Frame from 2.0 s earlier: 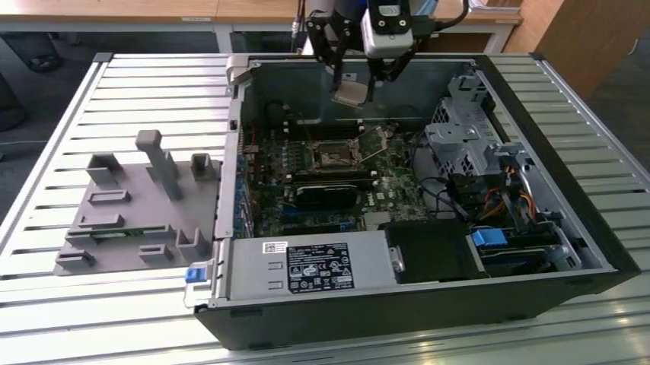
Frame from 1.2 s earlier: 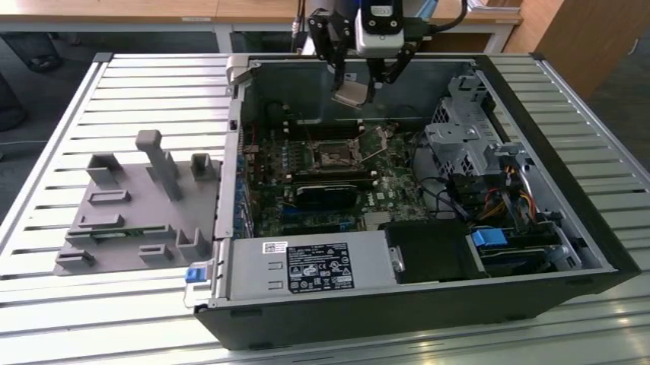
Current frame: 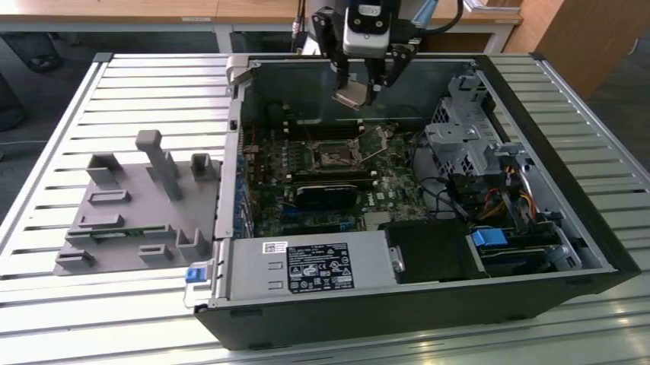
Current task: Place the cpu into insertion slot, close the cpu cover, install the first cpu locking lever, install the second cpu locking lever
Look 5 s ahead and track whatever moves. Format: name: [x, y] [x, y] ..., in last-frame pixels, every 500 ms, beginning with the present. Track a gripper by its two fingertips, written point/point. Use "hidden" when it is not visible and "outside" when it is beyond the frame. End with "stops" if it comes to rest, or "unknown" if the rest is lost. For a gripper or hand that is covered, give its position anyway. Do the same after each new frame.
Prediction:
gripper: [370, 118]/[344, 106] [370, 119]/[346, 106] [371, 120]/[347, 106] [370, 121]/[348, 106] [370, 122]/[350, 106] [370, 123]/[351, 106] [370, 124]/[352, 107] [369, 126]/[354, 107] [368, 128]/[356, 108] stops

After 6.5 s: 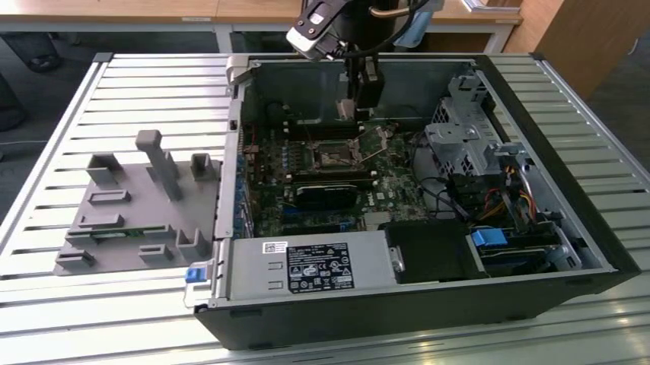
silver CPU chip: [352, 108] [352, 110] [351, 113] [350, 116] [349, 119] [348, 121] [347, 123] [346, 125] stops
gripper: [363, 137]/[356, 117] [362, 139]/[355, 119] [361, 141]/[354, 121] [361, 143]/[354, 123] [360, 146]/[354, 127] [360, 149]/[353, 129] [358, 151]/[351, 131] [357, 152]/[350, 133] [356, 152]/[349, 133] stops

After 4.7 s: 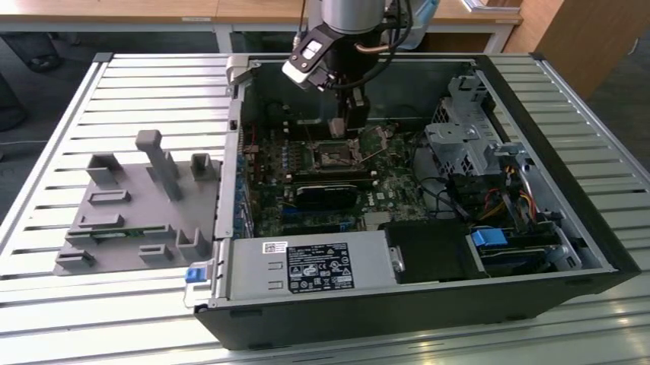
silver CPU chip: [343, 127] [342, 128] [340, 130] [339, 131] [339, 132] [338, 135] [338, 137] [338, 139] [337, 140] stops
gripper: [353, 154]/[347, 135] [352, 155]/[346, 136] [350, 156]/[344, 137] [349, 157]/[343, 139] [348, 158]/[342, 140] [347, 161]/[342, 143] [347, 163]/[342, 145] [347, 165]/[342, 147] [347, 166]/[341, 148] stops

